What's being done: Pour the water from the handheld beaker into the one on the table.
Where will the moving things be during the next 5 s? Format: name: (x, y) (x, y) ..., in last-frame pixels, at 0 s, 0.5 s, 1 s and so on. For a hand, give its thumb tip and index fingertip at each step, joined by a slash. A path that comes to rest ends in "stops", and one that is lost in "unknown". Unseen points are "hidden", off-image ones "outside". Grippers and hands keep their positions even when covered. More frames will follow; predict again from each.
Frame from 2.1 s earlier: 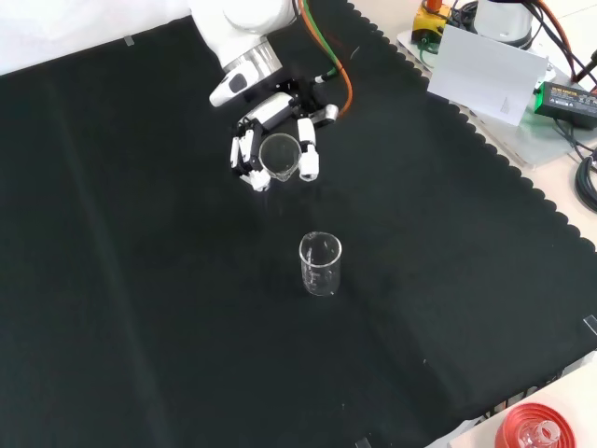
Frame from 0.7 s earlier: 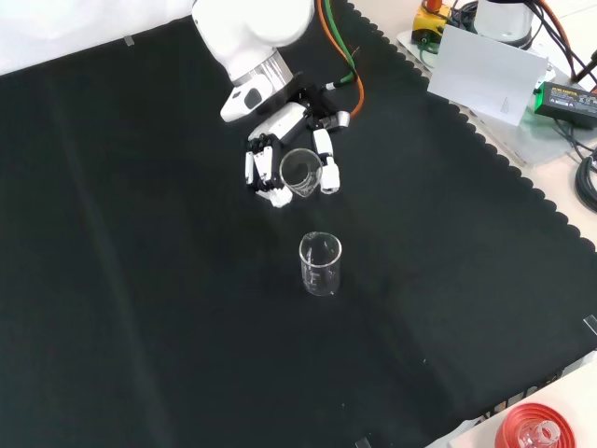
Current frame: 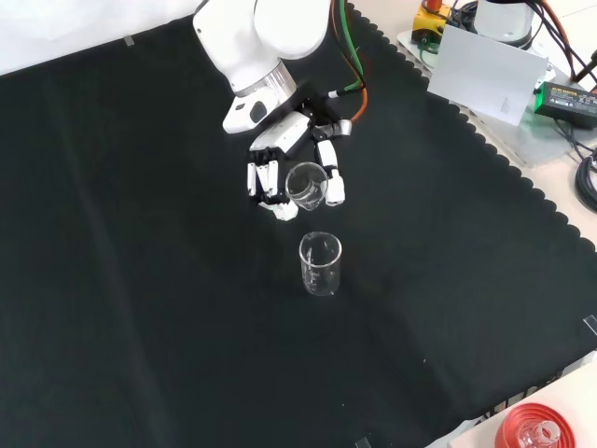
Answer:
clear glass beaker: (306, 185) (308, 189) (309, 192) (312, 198) (315, 203) (318, 206) (319, 207) (321, 210) (322, 211) stops
white five-fingered robot hand: (335, 200)/(291, 214) (335, 204)/(293, 218) (337, 209)/(295, 224) (339, 214)/(298, 230) (342, 218)/(301, 236) (344, 221)/(304, 240) (343, 222)/(304, 240) (344, 224)/(305, 242) (344, 226)/(305, 244) stops

